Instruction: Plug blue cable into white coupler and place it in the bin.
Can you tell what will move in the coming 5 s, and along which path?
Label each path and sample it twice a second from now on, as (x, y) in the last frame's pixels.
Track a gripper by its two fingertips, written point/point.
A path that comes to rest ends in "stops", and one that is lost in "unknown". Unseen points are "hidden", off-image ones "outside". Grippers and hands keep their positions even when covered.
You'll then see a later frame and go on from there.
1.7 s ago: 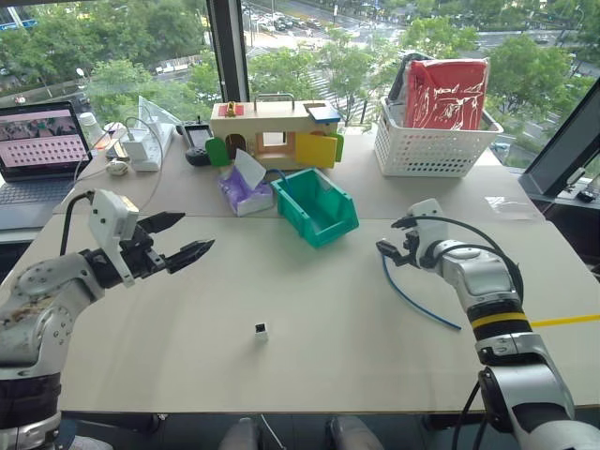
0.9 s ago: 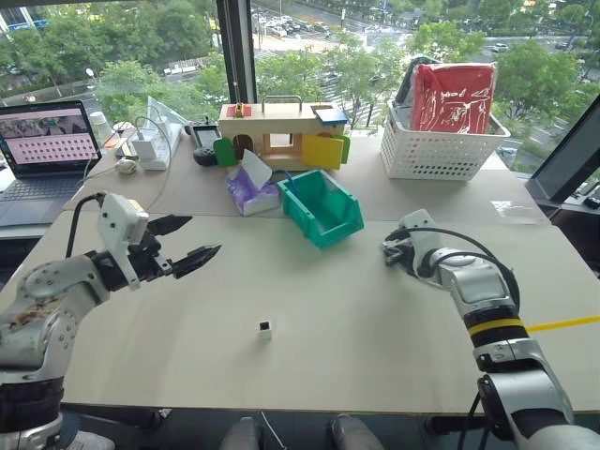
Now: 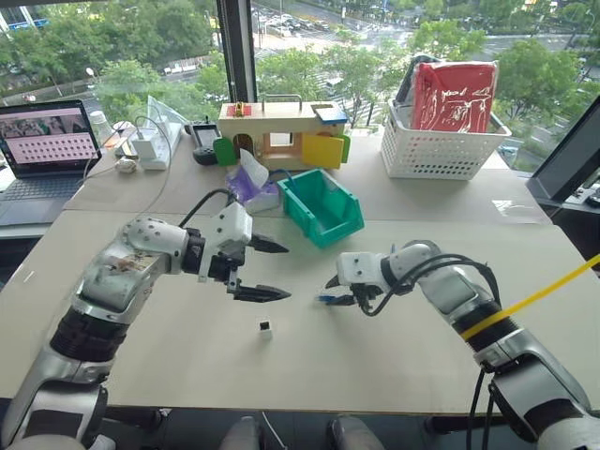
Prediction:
blue network cable: (367, 287) (368, 288) (370, 288) (371, 289) (376, 279) (386, 265) (390, 267) (385, 266) (391, 274) stops
left gripper: (289, 250)/(292, 295) (299, 266)/(300, 305) (315, 275)/(316, 310) (326, 285)/(327, 304) (335, 285)/(336, 292) (348, 268)/(350, 276) (353, 265)/(355, 273) (350, 267)/(352, 275) (350, 275)/(353, 283) (350, 278)/(354, 287) (354, 278)/(358, 287)
right gripper: (325, 302)/(325, 287) (357, 300)/(363, 273) (392, 297)/(410, 268) (419, 298)/(444, 268) (388, 303)/(410, 287) (371, 257)/(378, 254) (370, 247)/(378, 246) (384, 268)/(391, 266) (360, 267)/(367, 265) (350, 273)/(356, 270) (354, 271)/(357, 266)

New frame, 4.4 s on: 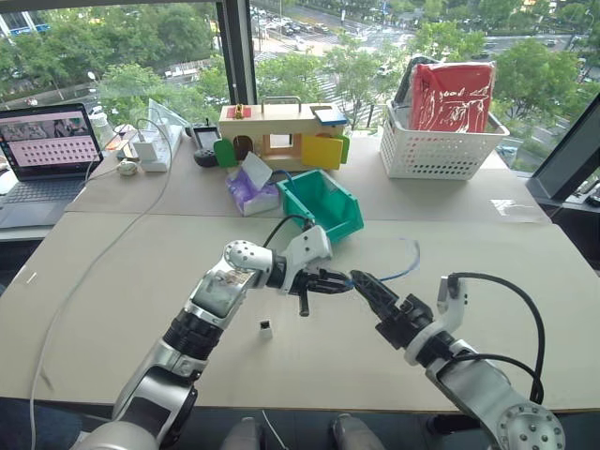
blue network cable: (388, 276) (390, 276) (392, 277) (394, 274) (395, 269) (388, 261) (378, 257) (379, 261) (389, 267) (394, 271) (391, 267)
left gripper: (350, 278)/(353, 287) (353, 278)/(357, 287) (357, 278)/(360, 287) (358, 276)/(363, 289) (357, 271)/(364, 293) (289, 264)/(303, 296) (235, 284)/(259, 313) (247, 309)/(279, 330) (260, 317)/(294, 336) (257, 322)/(293, 340) (259, 321)/(277, 328)
right gripper: (350, 274)/(355, 271) (353, 271)/(357, 267) (357, 269)/(358, 262) (359, 271)/(361, 265) (361, 276)/(364, 271) (359, 264)/(362, 260) (352, 258)/(355, 254) (352, 262)/(356, 258) (361, 269)/(364, 265) (366, 273)/(369, 269) (363, 268)/(367, 264)

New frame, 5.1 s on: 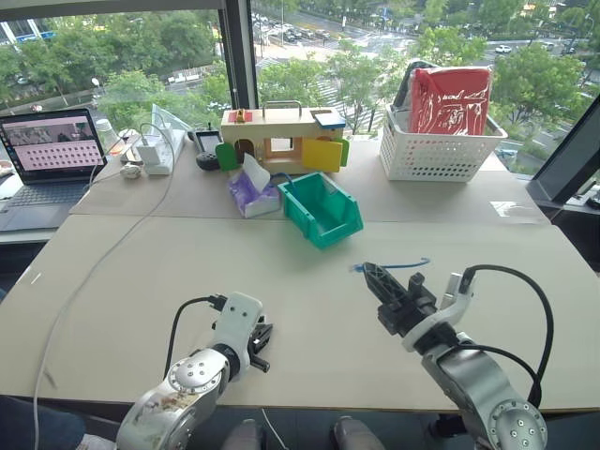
blue network cable: (390, 266) (395, 262) (403, 259) (405, 259) (403, 263) (403, 264) (397, 264) (365, 264) (350, 269) stops
white coupler: (263, 327) (293, 321) (306, 316) (307, 315) (305, 315) (302, 314) (301, 310) (310, 307) stops
left gripper: (260, 321)/(273, 325) (296, 315)/(302, 328) (313, 304)/(314, 330) (309, 298)/(312, 335) (303, 300)/(317, 333) (299, 302)/(317, 322) (301, 306)/(310, 315) (310, 305)/(318, 316) (310, 307)/(318, 319) stops
right gripper: (363, 266)/(367, 262) (367, 260)/(371, 255) (374, 255)/(379, 251) (377, 255)/(382, 250) (376, 258)/(381, 253) (376, 259)/(380, 254) (366, 265)/(371, 260) (329, 285)/(332, 280) (318, 295)/(321, 290) stops

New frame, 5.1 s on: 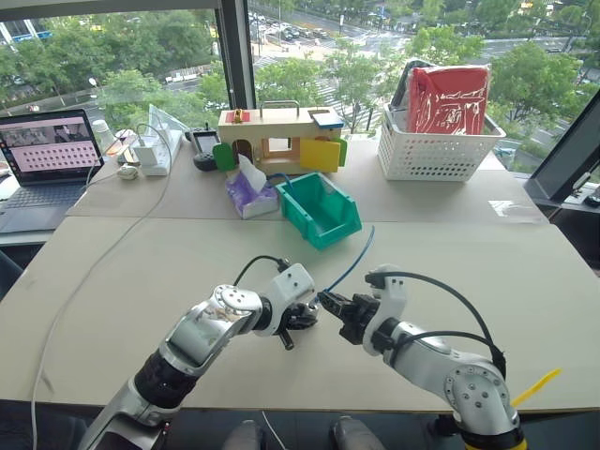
blue network cable: (349, 269) (349, 270) (347, 266) (345, 262) (343, 260) (343, 257) (337, 256) (337, 257) (327, 255) (334, 262) (326, 262)

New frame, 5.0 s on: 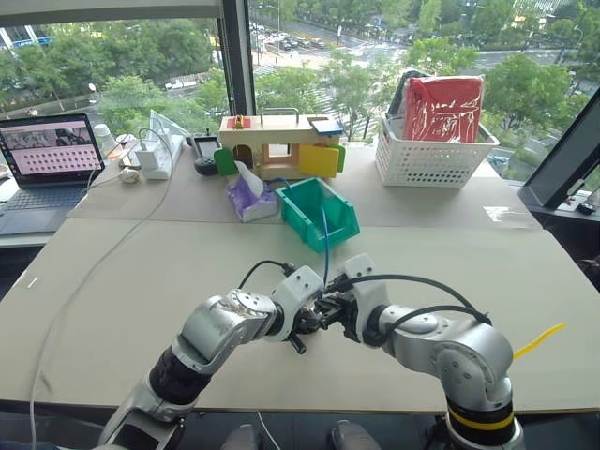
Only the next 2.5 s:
blue network cable: (326, 262) (333, 267) (358, 252) (409, 142) (326, 155) (328, 155)
white coupler: (314, 317) (317, 320) (329, 302) (364, 197) (313, 206) (317, 206)
left gripper: (312, 314)/(320, 326) (316, 317)/(324, 330) (319, 312)/(336, 332) (313, 309)/(340, 337) (278, 294)/(307, 323) (261, 272)/(288, 299)
right gripper: (314, 306)/(318, 300) (318, 310)/(321, 304) (336, 289)/(340, 284) (373, 185)/(378, 178) (313, 176)/(320, 171) (373, 188)/(406, 174)

